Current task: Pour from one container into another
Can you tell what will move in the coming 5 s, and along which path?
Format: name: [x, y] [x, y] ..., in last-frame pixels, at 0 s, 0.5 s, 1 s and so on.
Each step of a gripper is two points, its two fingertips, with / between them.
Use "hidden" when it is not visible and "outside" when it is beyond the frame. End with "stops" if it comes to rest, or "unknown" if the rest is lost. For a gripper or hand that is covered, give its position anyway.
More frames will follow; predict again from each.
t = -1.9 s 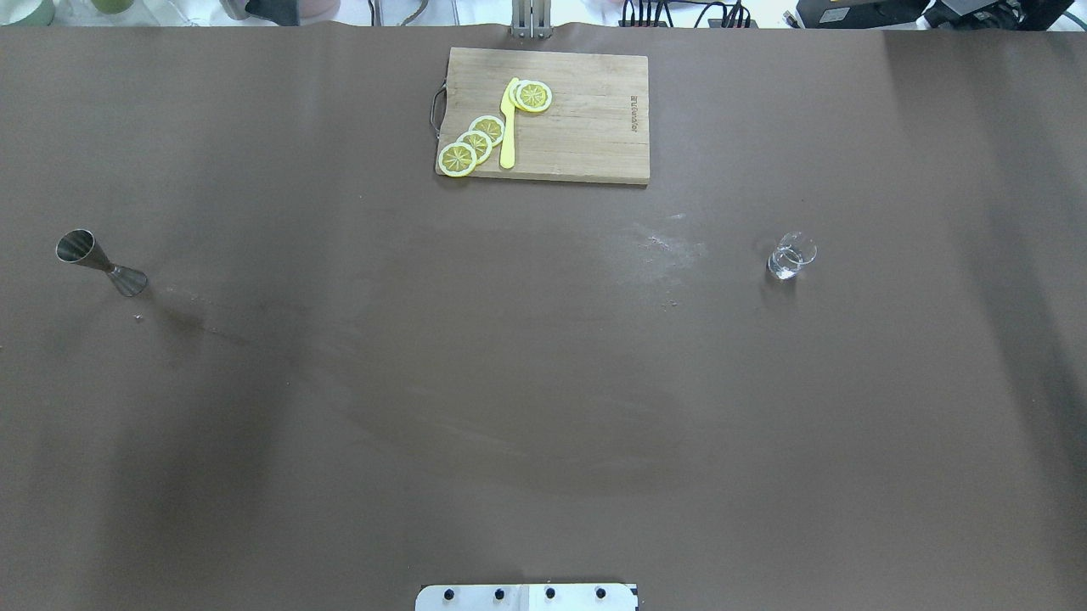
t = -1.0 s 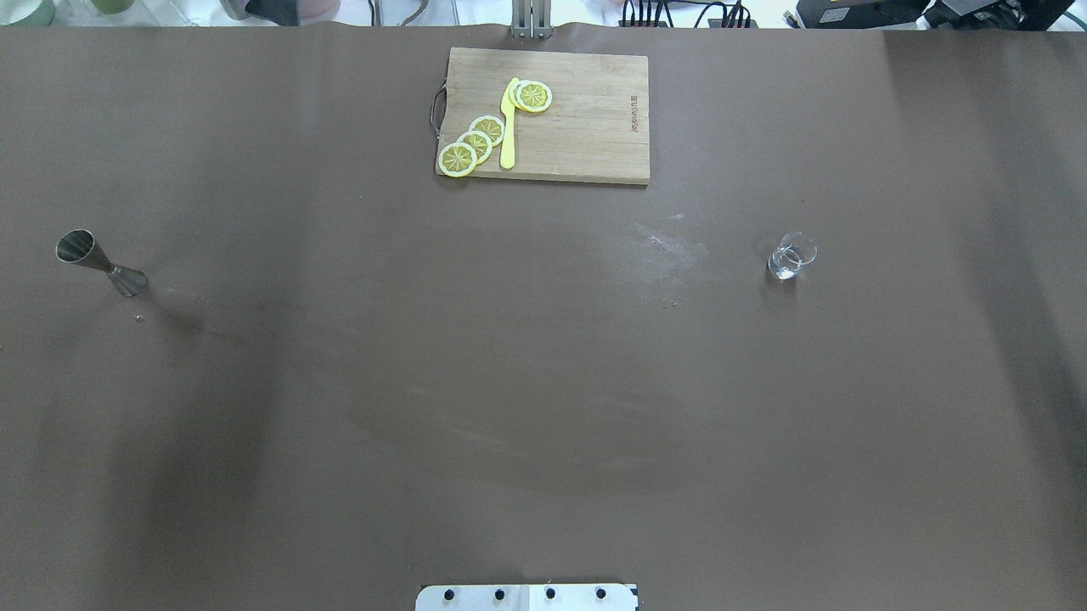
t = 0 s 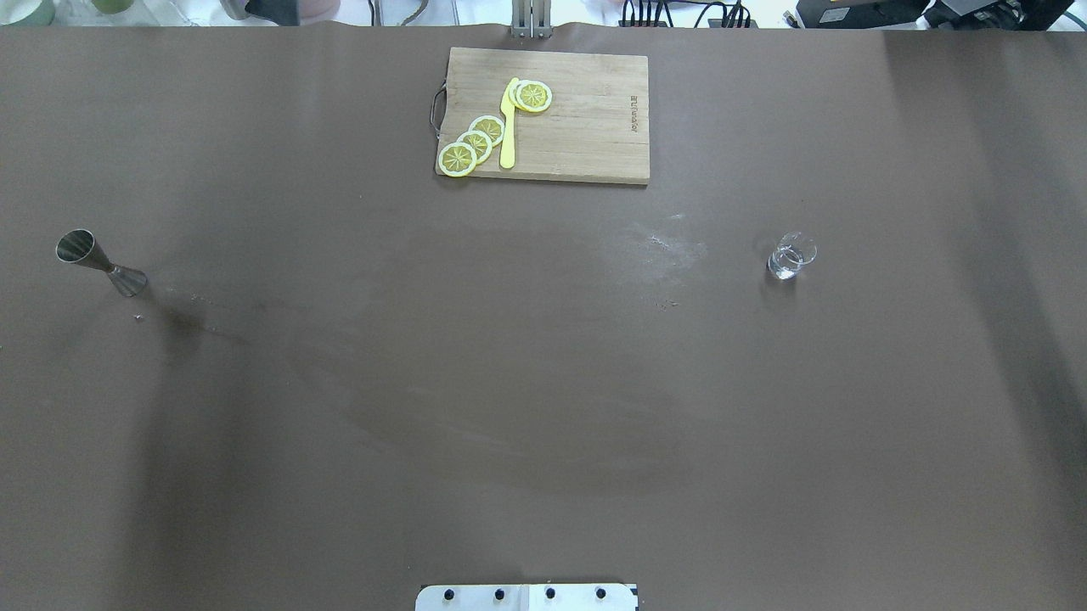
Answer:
robot's left gripper: outside outside outside outside outside/[12, 349] outside/[14, 353] outside/[55, 367] [9, 360]/[76, 380] [7, 364]/[77, 377] outside/[72, 372] outside/[67, 360]
robot's right gripper: outside outside [1032, 198]/[1084, 181] [940, 211]/[977, 183] [921, 216]/[951, 181] [908, 231]/[932, 194] [904, 247]/[920, 205] [895, 257]/[907, 214] [877, 282]/[881, 233] [870, 287]/[870, 232] [850, 275]/[853, 219]

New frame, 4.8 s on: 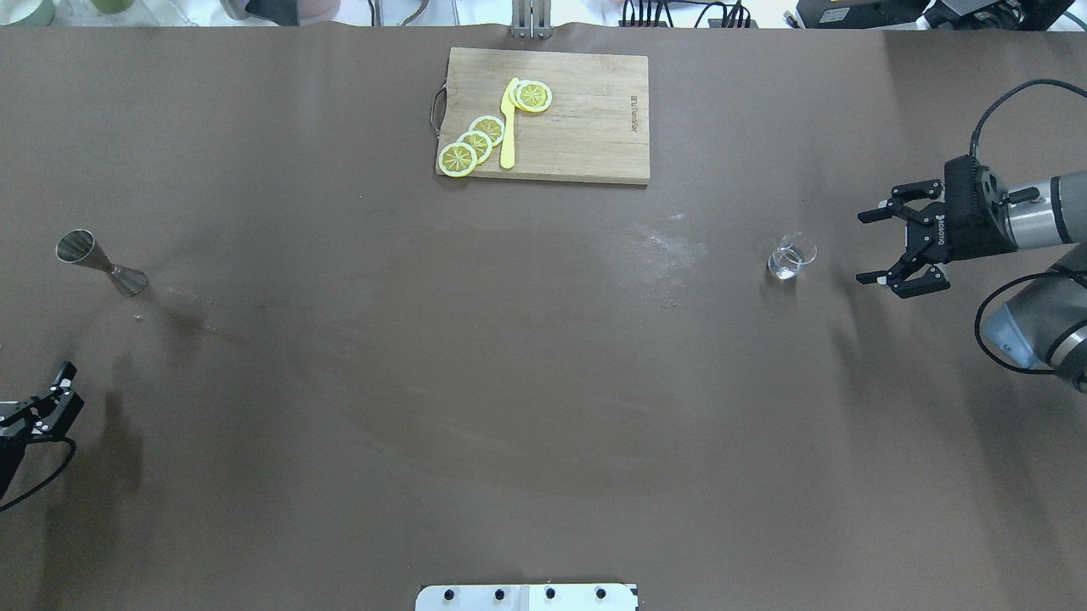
steel jigger: [102, 263] [102, 263] [102, 263] [102, 263] [102, 263] [102, 263] [102, 263] [103, 262] [116, 254] [129, 246] [160, 237]
small clear glass cup: [791, 256] [791, 256] [791, 256] [791, 256] [791, 256] [791, 256] [791, 256] [791, 255] [804, 239] [817, 223] [822, 204]
robot's left gripper: outside/[70, 365] outside/[57, 341] [5, 335]/[74, 327] [32, 320]/[101, 309] [41, 297]/[110, 283] [60, 285]/[127, 270] [69, 274]/[130, 259] [83, 261]/[121, 251] [96, 255]/[110, 251] [106, 249]/[121, 246] [156, 232]/[171, 230]
robot's right gripper: [856, 276]/[858, 220] [834, 277]/[836, 221] [815, 278]/[817, 222] [801, 273]/[803, 220] [789, 275]/[792, 226] [783, 274]/[786, 232] [778, 275]/[781, 238] [776, 273]/[778, 243] [778, 267]/[780, 239] [794, 247]/[796, 217] [806, 224]/[807, 194]

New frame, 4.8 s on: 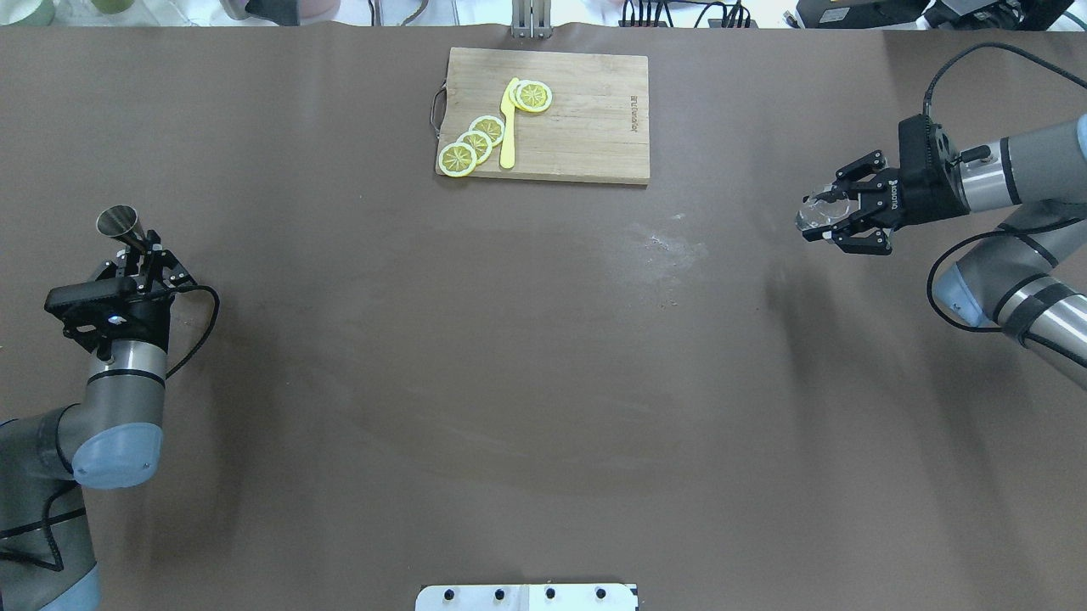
steel jigger: [138, 241] [208, 227] [279, 213] [350, 199] [444, 188] [491, 183] [534, 178] [563, 186] [583, 192] [591, 194] [607, 206]
small clear glass cup: [825, 212] [815, 186] [804, 161] [794, 135] [780, 134] [783, 130] [784, 109] [770, 72] [745, 53] [718, 61] [701, 92]
robot's left gripper: [139, 236]/[155, 234] [191, 225]/[207, 226] [261, 210]/[276, 214] [349, 195]/[364, 201] [445, 186]/[459, 193] [499, 175]/[513, 184] [533, 174]/[546, 184] [561, 184]/[573, 195] [579, 184]/[591, 196] [591, 190]/[603, 202] [611, 205]/[623, 217]
robot's right gripper: [804, 233]/[805, 203] [816, 192]/[818, 160] [801, 167]/[803, 134] [771, 168]/[768, 134] [756, 167]/[750, 131] [765, 163]/[758, 128] [766, 145]/[761, 110] [750, 111]/[746, 75] [726, 91]/[723, 54] [694, 100]/[693, 62] [680, 136]/[678, 96]

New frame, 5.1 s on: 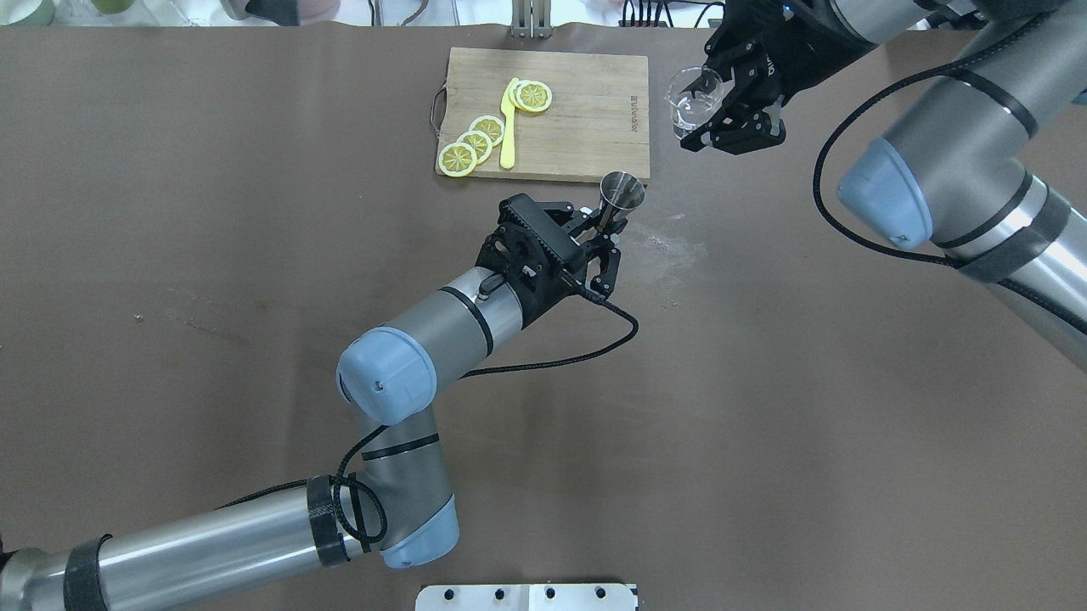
small clear glass cup: [698, 104] [713, 153] [721, 170] [704, 157] [694, 138] [679, 150] [668, 162] [667, 167] [666, 171] [662, 172] [653, 171]
robot's right gripper: [687, 147]/[683, 106] [709, 206]/[701, 163] [723, 216]/[714, 175] [699, 201]/[691, 162] [700, 182]/[693, 142] [692, 190]/[684, 150] [684, 203]/[676, 163] [687, 207]/[679, 167] [691, 213]/[683, 173] [685, 210]/[678, 171] [679, 204]/[672, 165]

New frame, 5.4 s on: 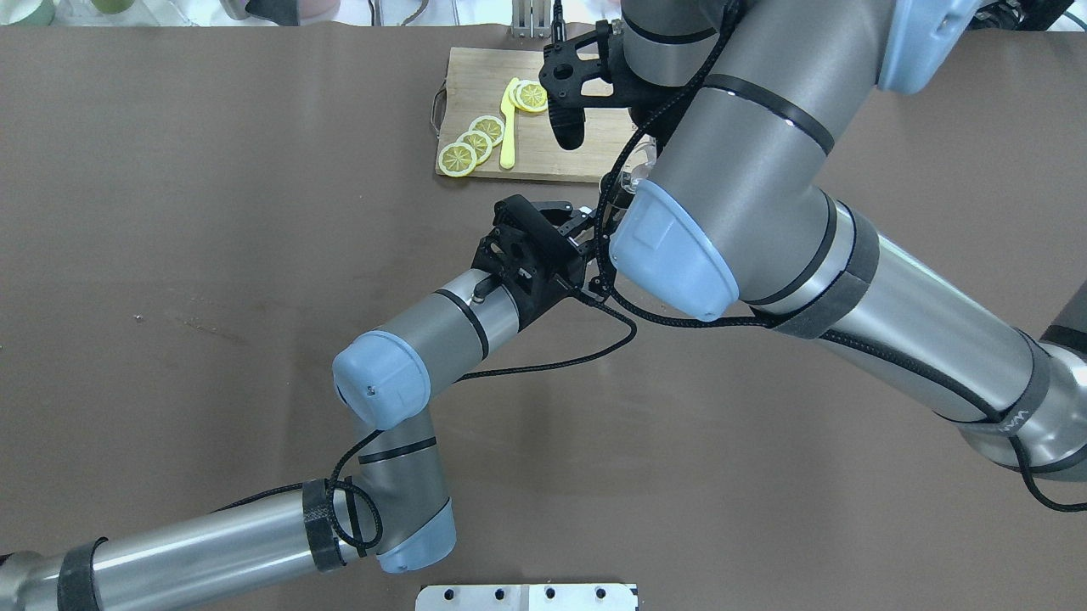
robot's right gripper: [675, 211]/[667, 172] [674, 226]/[666, 187] [682, 231]/[673, 192] [685, 231]/[676, 192] [686, 231]/[677, 192] [688, 231]/[679, 192] [688, 225]/[679, 187] [680, 224]/[671, 185] [678, 218]/[669, 180] [675, 208]/[666, 171] [672, 201]/[662, 164]

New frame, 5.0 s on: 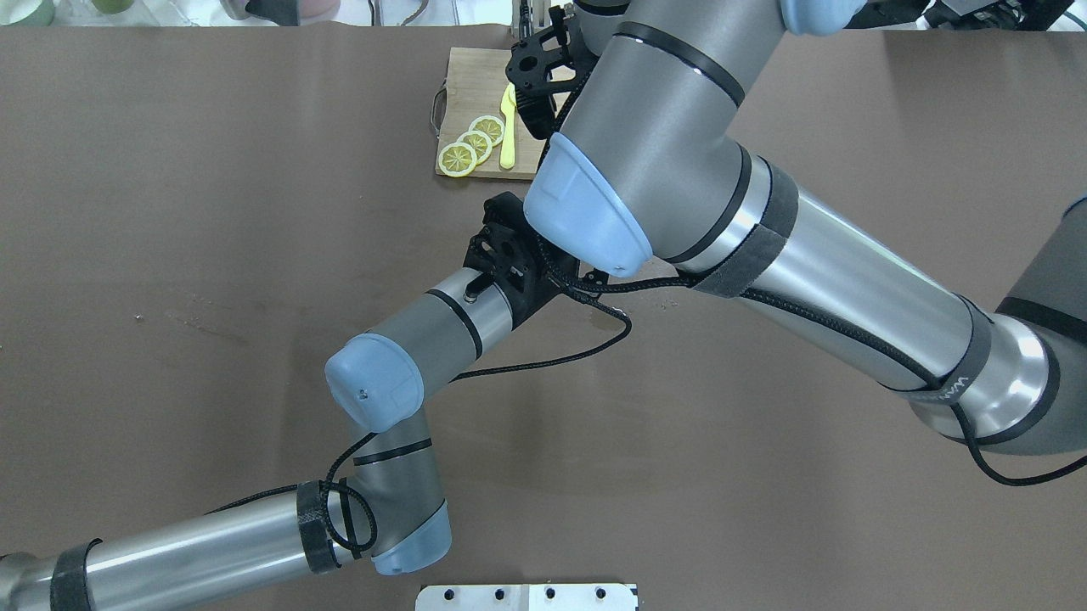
steel jigger: hidden hidden hidden hidden hidden hidden [428, 214] [321, 227] [185, 227] [139, 235] [117, 239]
small clear glass cup: hidden hidden hidden hidden hidden hidden [772, 115] [775, 125] [800, 162] [826, 188] [844, 202]
robot's left gripper: [606, 201]/[619, 212] [607, 200]/[619, 212] [607, 200]/[619, 212] [606, 201]/[618, 212] [593, 201]/[606, 212] [530, 202]/[542, 213] [403, 212]/[415, 222] [277, 213]/[290, 223] [195, 220]/[208, 229] [153, 225]/[166, 232] [123, 246]/[136, 250]
robot's right gripper: [672, 201]/[662, 164] [671, 198]/[662, 162] [673, 198]/[662, 161] [663, 190]/[651, 153] [708, 174]/[695, 135] [761, 147]/[749, 107] [774, 152]/[762, 113] [777, 170]/[768, 133] [787, 190]/[781, 154] [812, 216]/[809, 182] [832, 230]/[833, 197]

